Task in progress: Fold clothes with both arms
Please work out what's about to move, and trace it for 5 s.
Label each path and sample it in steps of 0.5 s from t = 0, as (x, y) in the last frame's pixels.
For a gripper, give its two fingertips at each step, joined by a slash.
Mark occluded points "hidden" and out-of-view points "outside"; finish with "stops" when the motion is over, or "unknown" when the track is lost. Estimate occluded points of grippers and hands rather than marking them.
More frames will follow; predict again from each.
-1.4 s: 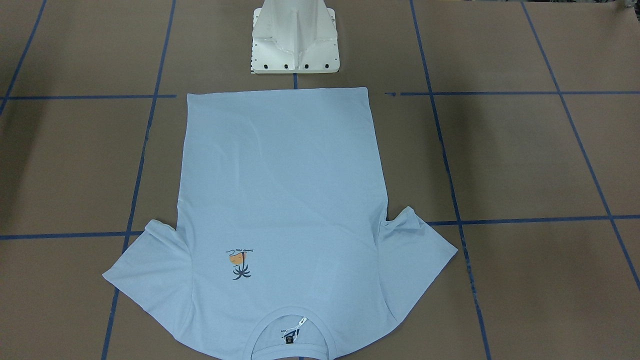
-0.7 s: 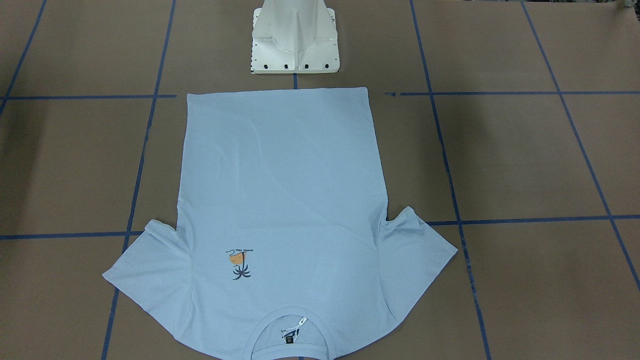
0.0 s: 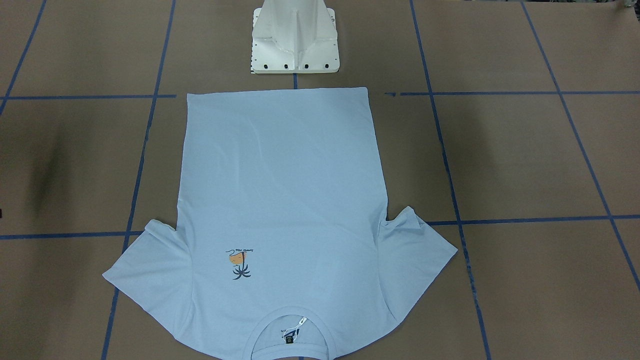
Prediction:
robot's right gripper: outside (81, 258)/(38, 276) (124, 270)/(82, 286) (126, 270)/(88, 284) (121, 273)/(106, 279) (118, 274)/(118, 274) (150, 266)/(150, 267) (228, 273)/(227, 273) (255, 291)/(240, 296) (262, 277)/(223, 289) (234, 264)/(195, 276)

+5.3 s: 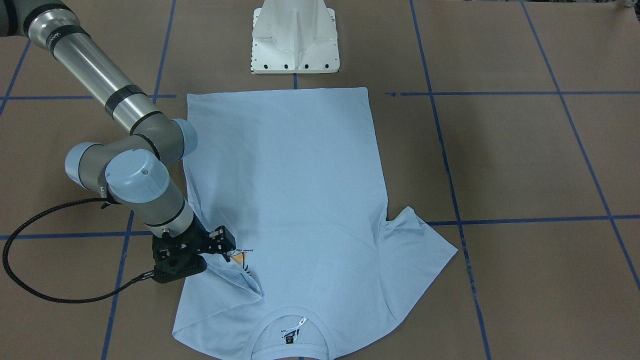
robot's left gripper: outside outside outside outside outside outside outside/(612, 203) (533, 225)/(495, 223) (486, 243)/(450, 247) (465, 247)/(433, 250) (460, 248)/(431, 251)
robot's right gripper: (228, 260)/(190, 271) (233, 256)/(197, 266) (236, 250)/(201, 261) (244, 247)/(210, 258) (265, 230)/(232, 242) (284, 210)/(251, 222) (265, 210)/(227, 220) (214, 208)/(170, 216) (181, 202)/(135, 211) stops

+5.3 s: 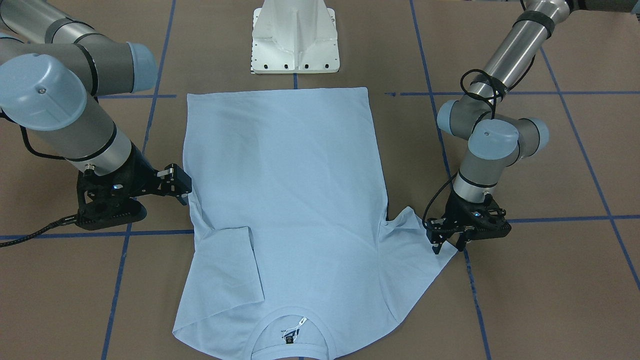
robot's left gripper: (456, 250)/(435, 252) (446, 251)/(438, 252) (430, 248)/(430, 248) (371, 262)/(370, 262) (323, 259)/(322, 259) (334, 262)/(315, 266) (356, 262)/(318, 269) (360, 259)/(323, 265) (362, 255)/(326, 261) (349, 240)/(313, 244) (344, 214)/(309, 217)

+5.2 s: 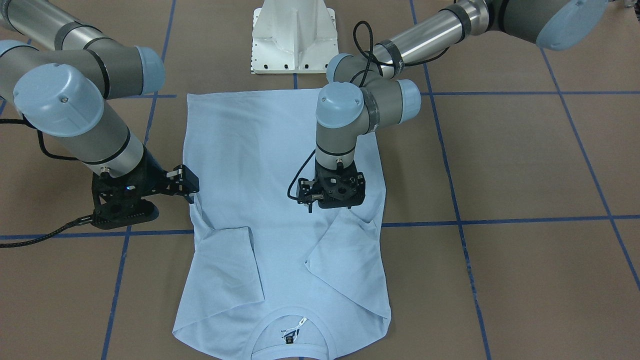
robot's left gripper: (347, 206)/(312, 210) (374, 177)/(339, 179) (409, 141)/(375, 141) (406, 121)/(373, 121) (400, 114)/(367, 114) (400, 114)/(367, 114) (400, 115)/(367, 115) (399, 114)/(366, 114) (390, 106)/(359, 107) (372, 89)/(344, 94) (375, 96)/(350, 103)
robot's right gripper: (191, 200)/(147, 209) (193, 192)/(150, 200) (204, 141)/(169, 147) (201, 107)/(172, 112) (207, 100)/(178, 103) (211, 101)/(184, 104) (207, 103)/(190, 105) (201, 103)/(197, 104) (202, 100)/(202, 100) (207, 97)/(206, 98) (208, 97)/(207, 97)

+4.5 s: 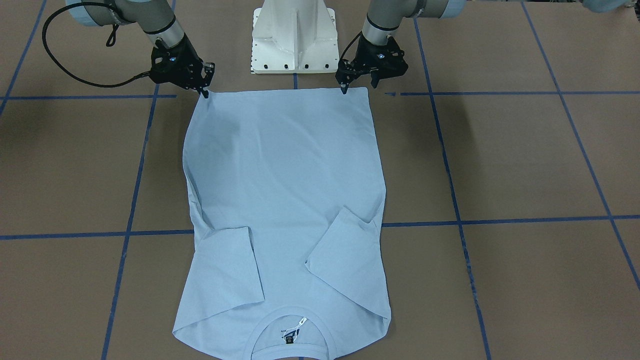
light blue T-shirt: (284, 227) (284, 227) (284, 227) (284, 227) (284, 227) (284, 227) (285, 226) (286, 222) (285, 187) (284, 152) (286, 156)
robot's left gripper: (372, 89)/(344, 94) (375, 96)/(350, 103) (376, 95)/(351, 102) (375, 90)/(351, 96) (373, 88)/(350, 95) (372, 89)/(352, 95) (363, 92)/(359, 94) (360, 84)/(359, 84) (361, 56)/(360, 56) (360, 23)/(359, 23) (362, 36)/(361, 36)
robot's right gripper: (207, 97)/(206, 98) (208, 97)/(207, 97) (208, 97)/(207, 97) (208, 97)/(207, 97) (208, 97)/(207, 97) (208, 97)/(207, 97) (207, 97)/(206, 97) (205, 95)/(204, 96) (194, 71)/(193, 71) (183, 35)/(182, 35) (195, 49)/(194, 49)

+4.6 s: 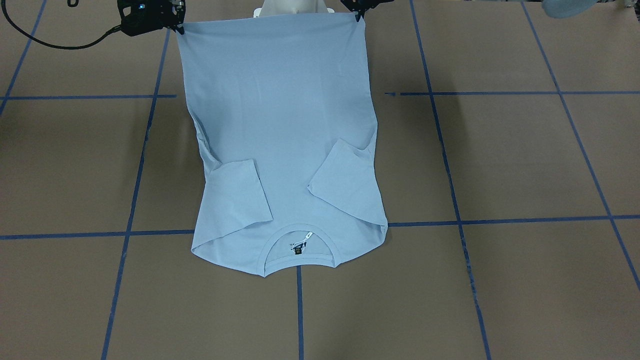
light blue T-shirt: (284, 143) (286, 160) (289, 178) (291, 193) (291, 197) stops
robot's left gripper: (359, 22)/(358, 22) (365, 42)/(364, 42) (378, 68)/(377, 68) (387, 122)/(385, 123) (406, 171)/(405, 171) (399, 194)/(398, 194) (399, 214)/(397, 215) (400, 225)/(399, 226) (409, 221)/(389, 228) (412, 209)/(378, 219) (407, 202)/(372, 212)
robot's right gripper: (183, 33)/(182, 34) (198, 60)/(198, 60) (193, 110)/(192, 110) (201, 158)/(200, 158) (199, 193)/(198, 193) (192, 221)/(191, 221) (199, 236)/(198, 236) (199, 245)/(198, 245) (205, 247)/(191, 244) (219, 219)/(187, 216) (211, 156)/(181, 157)

